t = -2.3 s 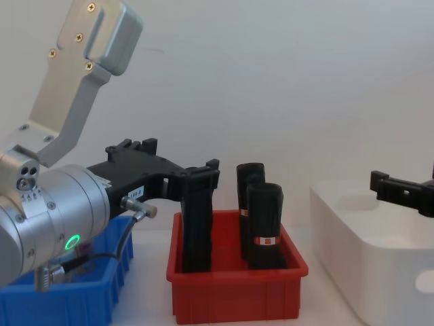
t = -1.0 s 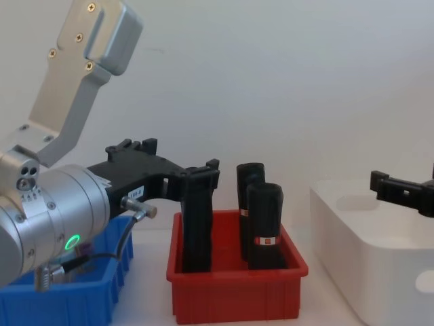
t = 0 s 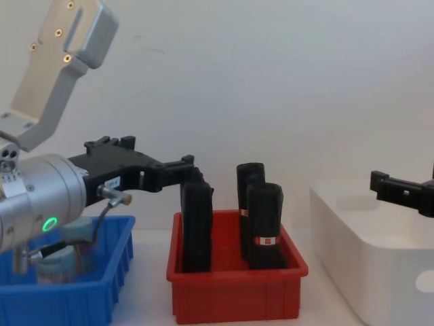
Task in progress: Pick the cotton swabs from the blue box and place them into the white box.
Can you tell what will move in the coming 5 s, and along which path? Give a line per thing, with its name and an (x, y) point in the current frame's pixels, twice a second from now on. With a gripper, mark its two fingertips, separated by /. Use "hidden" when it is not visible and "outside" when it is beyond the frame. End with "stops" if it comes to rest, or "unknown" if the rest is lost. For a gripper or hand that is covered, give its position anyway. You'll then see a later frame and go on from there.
cotton swab jar with light blue lid: (56, 271) (56, 271) (56, 271) (56, 271) (56, 271) (56, 271) (57, 271) (60, 261) (80, 220) (105, 179) (151, 151)
left gripper: (189, 166)/(129, 144) (144, 179)/(89, 164) (111, 199)/(57, 190) (86, 219)/(32, 212) (84, 232)/(32, 226) (82, 245)/(31, 240) (77, 251)/(43, 246) (77, 238)/(46, 234) (98, 192)/(65, 186) (124, 149)/(89, 140) (168, 118)/(136, 109)

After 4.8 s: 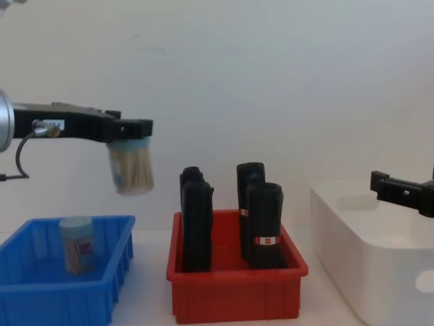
cotton swab jar with light blue lid: (130, 160) (182, 139) (216, 126) (221, 125) (226, 123) (231, 122) (230, 122) (230, 122) (233, 121) (251, 117) (268, 114)
left gripper: (147, 128)/(115, 119) (199, 103)/(169, 95) (234, 89)/(205, 82) (239, 87)/(210, 80) (243, 84)/(215, 78) (248, 82)/(220, 76) (248, 82)/(220, 76) (248, 82)/(220, 76) (249, 82)/(219, 76) (250, 83)/(217, 75) (252, 83)/(215, 75)
right gripper: (376, 181)/(433, 170) (376, 181)/(433, 170) (372, 181)/(433, 170) (336, 169)/(394, 153) (300, 157)/(355, 135) (264, 145)/(317, 118) (245, 146)/(292, 122) (227, 146)/(268, 125) (216, 146)/(252, 127) (233, 142)/(268, 125) (250, 138)/(285, 122)

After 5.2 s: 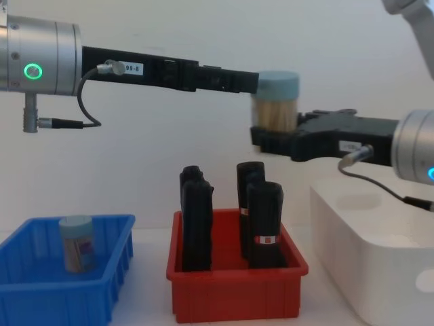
cotton swab jar with light blue lid: (275, 112) (325, 133) (376, 155) (404, 194) (417, 245) (427, 287) stops
left gripper: (253, 83)/(214, 75) (253, 83)/(214, 75) (253, 83)/(214, 75) (253, 83)/(214, 75) (253, 83)/(214, 75) (253, 83)/(214, 75) (253, 84)/(214, 75) (253, 85)/(214, 76) (250, 112)/(205, 98) (243, 135)/(194, 117) (234, 152)/(180, 131)
right gripper: (256, 136)/(292, 121) (306, 154)/(340, 143) (356, 173)/(389, 164) (373, 185)/(410, 178) (368, 194)/(413, 185) (365, 197)/(416, 186) (374, 173)/(425, 162) (383, 149)/(433, 139) (382, 161)/(433, 151) (379, 173)/(433, 164) (377, 180)/(433, 170)

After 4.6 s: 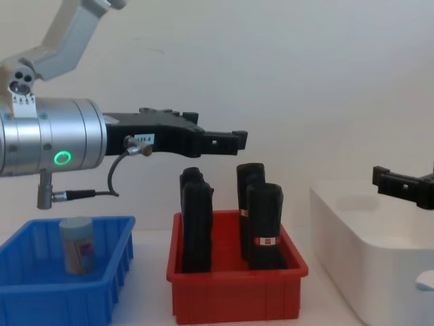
black bag roll with red label: (265, 236) (265, 236) (265, 236) (265, 236) (265, 236) (265, 236) (265, 236) (265, 236) (265, 236) (266, 219) (296, 178)
left gripper: (241, 140)/(192, 120) (232, 156)/(177, 133) (220, 166)/(160, 142) (215, 169)/(152, 146) stops
right gripper: (378, 176)/(433, 166) (376, 181)/(433, 170) (376, 181)/(433, 170) (367, 184)/(424, 173) (345, 192)/(400, 180) (323, 201)/(375, 187) (286, 204)/(333, 188) (258, 210)/(300, 192) (250, 213)/(280, 199) (253, 198)/(280, 184) (287, 155)/(312, 142)

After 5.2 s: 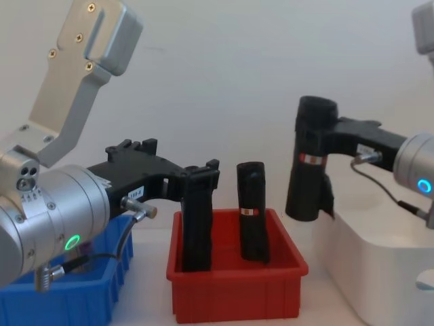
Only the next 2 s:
black bag roll with red label: (311, 159) (372, 145) (398, 181) (400, 245) (417, 261)
right gripper: (303, 135)/(328, 123) (361, 117)/(390, 109) (391, 115)/(422, 109) (399, 118)/(432, 114) (402, 118)/(433, 115)

